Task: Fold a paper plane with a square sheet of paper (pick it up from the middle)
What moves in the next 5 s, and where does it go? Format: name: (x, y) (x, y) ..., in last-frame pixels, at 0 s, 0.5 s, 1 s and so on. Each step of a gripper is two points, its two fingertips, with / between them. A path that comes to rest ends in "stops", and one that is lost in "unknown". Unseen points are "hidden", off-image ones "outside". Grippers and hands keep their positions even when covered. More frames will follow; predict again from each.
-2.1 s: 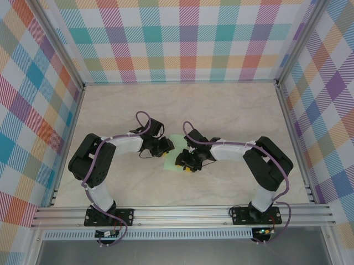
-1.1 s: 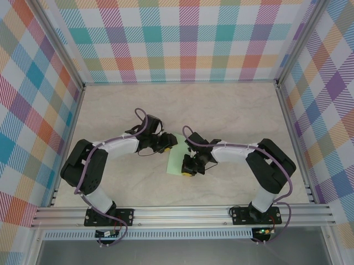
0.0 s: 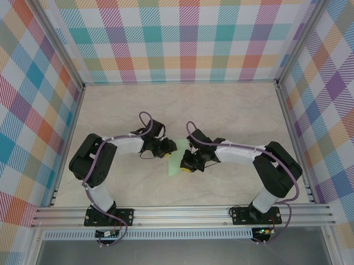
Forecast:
robot's left gripper: (171, 153)/(176, 151) (171, 153)/(176, 151) (171, 153)/(176, 151) (171, 153)/(176, 151) (169, 150)/(173, 149) (169, 151)/(169, 151) (170, 151)/(170, 151) (170, 151)/(170, 151) (170, 151)/(170, 151) (168, 150)/(168, 150) (154, 147)/(154, 147)
robot's right gripper: (182, 168)/(183, 169) (177, 164)/(178, 164) (175, 162)/(176, 163) (174, 162)/(174, 163) (173, 161)/(173, 161) (173, 161)/(173, 161) (172, 161)/(173, 161) (173, 162)/(174, 163) (173, 162)/(173, 163) (171, 162)/(174, 163) (168, 161)/(174, 162)

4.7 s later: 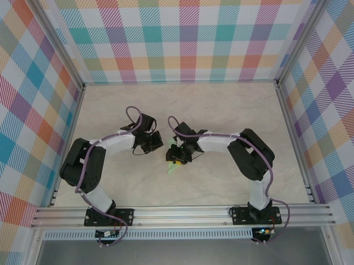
robot's left gripper: (161, 145)/(161, 145) (154, 151)/(154, 151) (159, 156)/(159, 156) (167, 163)/(167, 163) (170, 166)/(170, 166) stops
robot's right gripper: (168, 161)/(174, 162) (169, 161)/(174, 162) (171, 162)/(174, 163) (173, 163)/(173, 163) (173, 163)/(173, 163) (173, 163)/(174, 163) (175, 164)/(176, 164) (178, 162)/(178, 162) (187, 155)/(187, 155) (183, 155)/(183, 155) (180, 158)/(180, 158)

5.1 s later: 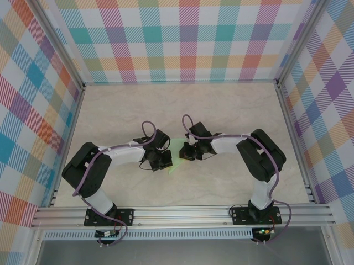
robot's left gripper: (170, 166)/(170, 166) (172, 161)/(172, 161) (178, 164)/(178, 164) (178, 165)/(178, 165) (177, 166)/(177, 166) (174, 169)/(174, 169) (170, 173)/(170, 173) (164, 177)/(164, 177) (170, 169)/(170, 169) stops

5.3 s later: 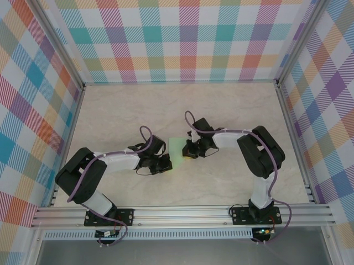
light green paper: (177, 152) (177, 152) (177, 152) (177, 152) (177, 152) (185, 146) (191, 147) (192, 150) stops
robot's left gripper: (171, 169)/(171, 169) (171, 167)/(171, 167) (171, 157)/(171, 157) (169, 157)/(169, 157) (168, 158)/(168, 158) (163, 148)/(170, 146) (160, 149)/(173, 147) (169, 153)/(180, 156) (175, 155)/(183, 161) (182, 156)/(185, 159) (184, 159)/(186, 160)
robot's right gripper: (184, 156)/(184, 156) (191, 147)/(196, 149) (186, 154)/(192, 158) (182, 155)/(186, 158) (182, 156)/(182, 156) (189, 149)/(189, 149) (189, 145)/(189, 145) (189, 148)/(189, 149) (189, 150)/(189, 150) (189, 150)/(189, 151) (188, 146)/(195, 152)

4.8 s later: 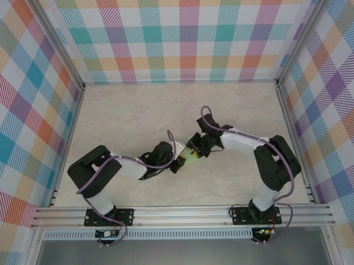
robot's right gripper: (188, 149)/(192, 153) (193, 147)/(200, 153) (191, 150)/(198, 154) (191, 154)/(198, 158) (190, 153)/(197, 157) (191, 153)/(197, 157) (191, 153)/(198, 157) (190, 154)/(198, 158) stops

